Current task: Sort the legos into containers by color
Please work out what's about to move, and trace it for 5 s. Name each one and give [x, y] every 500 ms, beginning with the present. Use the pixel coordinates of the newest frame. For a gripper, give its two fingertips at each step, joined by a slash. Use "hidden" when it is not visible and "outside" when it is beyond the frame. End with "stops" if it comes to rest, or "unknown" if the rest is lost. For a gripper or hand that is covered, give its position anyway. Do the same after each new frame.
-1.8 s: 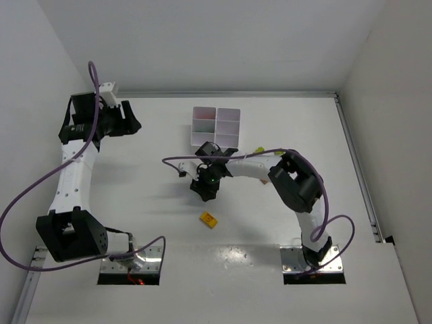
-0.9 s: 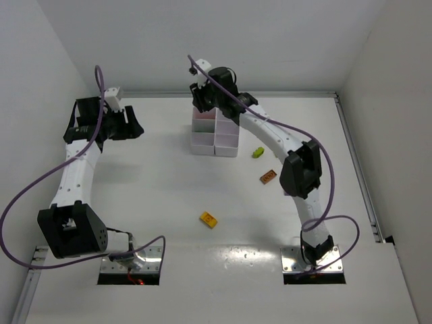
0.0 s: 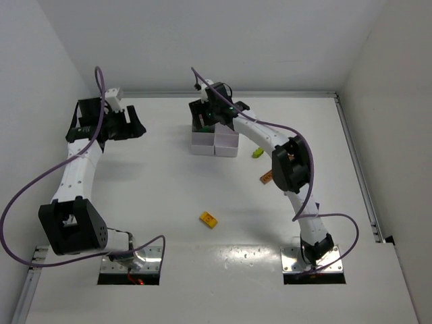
yellow lego brick: [209, 219] [209, 219] [209, 220] [209, 221] [210, 213] [213, 163] [207, 154] [202, 145] [200, 140] stops
robot's left gripper: [129, 131]/[145, 130] [189, 159]/[195, 172] [218, 200]/[209, 214] [211, 214]/[200, 227] [211, 216]/[208, 221] [212, 152]/[211, 158] [199, 148]/[198, 153] [199, 144]/[199, 148] [197, 137]/[196, 142] [197, 132]/[197, 137] [201, 126]/[204, 144]
robot's right gripper: [195, 123]/[210, 116] [225, 117]/[243, 108] [281, 148]/[300, 142] [288, 147]/[308, 142] [286, 150]/[305, 145] [282, 148]/[301, 144] [281, 146]/[300, 142] [280, 147]/[299, 143] [280, 148]/[298, 143] [279, 146]/[297, 142] [275, 151]/[292, 143]

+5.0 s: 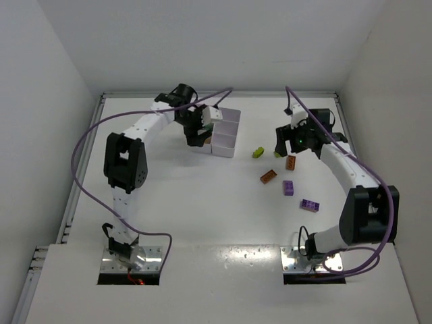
long lime lego brick: [258, 153] [258, 153] [257, 153] [258, 154] [253, 138] [221, 98] [221, 107] [223, 111] hidden hidden hidden
robot's left gripper: [200, 128]/[203, 145] [193, 94]/[207, 108] [179, 112]/[191, 121] [177, 112]/[189, 119] [174, 117]/[187, 123] [170, 122]/[185, 126] [170, 122]/[184, 126] [169, 120]/[184, 124] [174, 121]/[189, 125] [181, 120]/[196, 126] [181, 118]/[197, 125]
robot's right gripper: [276, 150]/[293, 143] [262, 166]/[267, 148] [258, 154]/[256, 138] [260, 158]/[258, 154] [252, 137]/[253, 132] [218, 103]/[220, 98] [221, 109]/[223, 104] [223, 117]/[228, 107] [251, 112]/[261, 103] [272, 156]/[286, 151] [271, 157]/[285, 153]

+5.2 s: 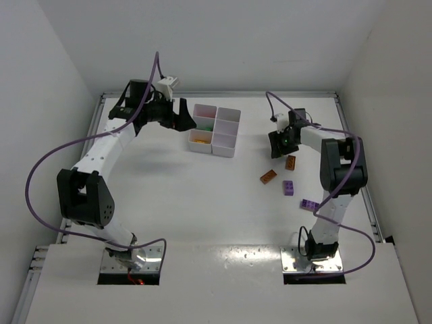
square lime lego brick: hidden [257, 130] [218, 100] [222, 113] hidden hidden hidden hidden hidden hidden hidden
brown lego brick: [291, 163] [291, 163] [291, 163] [291, 163] [291, 163] [291, 163] [291, 163] [291, 163] [291, 162] [294, 159] [301, 147]
robot's left gripper: [181, 119]/[196, 125] [180, 119]/[196, 126] [180, 119]/[196, 126] [180, 119]/[195, 126] [180, 117]/[195, 124] [182, 118]/[197, 126] [211, 141]/[226, 155] [225, 147]/[240, 163] [231, 146]/[245, 162] [240, 155]/[253, 171] [261, 165]/[272, 182]
robot's right gripper: [273, 157]/[283, 153] [254, 121]/[259, 118] [218, 110]/[223, 106] [222, 116]/[227, 113] [225, 119]/[231, 115] [226, 119]/[240, 111] [276, 151]/[293, 150] [287, 162]/[304, 166] [286, 163]/[302, 166] [290, 160]/[296, 161] [298, 144]/[304, 145]

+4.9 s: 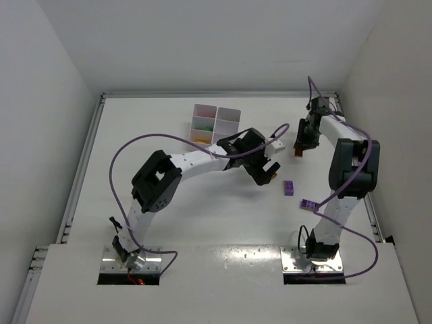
brown lego brick: [299, 150] [310, 136] [312, 123] [295, 109] [262, 102] [244, 117] [231, 128] hidden hidden hidden hidden
brown lego brick: [268, 177] [268, 177] [268, 177] hidden [222, 101] [194, 102] [173, 103] [178, 104] [202, 112] [236, 130] hidden
robot's left gripper: [257, 165]/[269, 182] [267, 167]/[278, 184] [265, 170]/[271, 177] [260, 171]/[265, 176] [192, 78]/[199, 80] [167, 100]/[174, 100] [169, 101]/[176, 102] [170, 101]/[177, 102] [204, 111]/[210, 113] [231, 126]/[236, 130] [226, 123]/[231, 131]
robot's right gripper: [297, 148]/[303, 149] [308, 132]/[314, 134] [310, 120]/[316, 122] [299, 104]/[305, 105] [242, 101]/[247, 98] [224, 118]/[228, 114] [225, 124]/[229, 119] [220, 132]/[230, 118] [250, 101]/[271, 90] [292, 139]/[312, 140] [296, 145]/[315, 148]

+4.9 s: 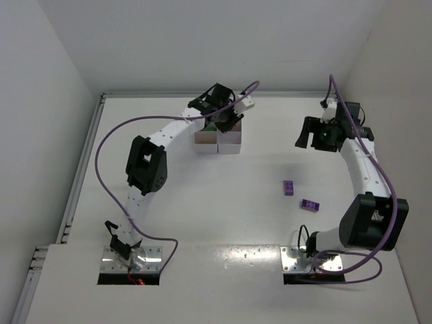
dark purple lego brick: [310, 205] [310, 205] [310, 205] [310, 205] [311, 205] [315, 199] [332, 163] [339, 151] [344, 151] [349, 156] [340, 156]
robot's left gripper: [228, 123]/[231, 129] [224, 122]/[232, 134] [229, 109]/[239, 121] [226, 113]/[237, 126] [222, 112]/[236, 127] [222, 112]/[235, 127] [265, 145]/[272, 161] [274, 175]/[290, 186] [285, 185]/[304, 195] [279, 182]/[297, 189] [284, 184]/[291, 187]
robot's right gripper: [297, 144]/[315, 147] [301, 159]/[316, 161] [313, 190]/[325, 187] [310, 211]/[318, 202] [308, 210]/[315, 198] [312, 206]/[314, 200] [326, 154]/[333, 153] [335, 149]/[342, 151] [341, 147]/[348, 149] [344, 153]/[352, 155] [343, 155]/[351, 157]

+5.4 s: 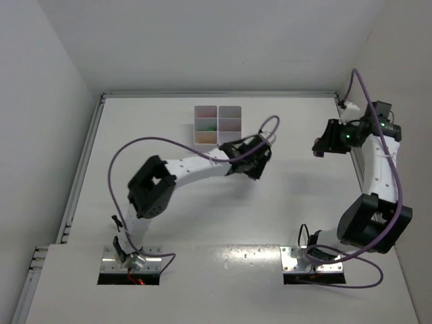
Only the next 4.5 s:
dark purple lego brick: [318, 148] [250, 128] [234, 133] [230, 139] [231, 140] [231, 140] [231, 140] [232, 141] hidden hidden
purple lego brick: hidden [189, 107] [177, 113] [177, 115] [178, 115] [179, 115] [200, 123] [230, 135] [231, 141] [229, 139]
robot's left gripper: [253, 169]/[260, 172] [187, 106]/[195, 106] [173, 113]/[180, 112] [174, 113]/[180, 112] [175, 114]/[182, 113] [175, 114]/[182, 113] [179, 116]/[185, 115] [230, 132]/[234, 136] [229, 141]/[233, 146] [227, 136]/[230, 142]
robot's right gripper: [314, 148]/[320, 149] [246, 129]/[251, 126] [228, 130]/[233, 126] [226, 139]/[231, 134] [227, 142]/[231, 137] [227, 139]/[231, 134] [224, 141]/[235, 130] [266, 113]/[283, 107] [288, 128]/[305, 126] [286, 131]/[303, 129]

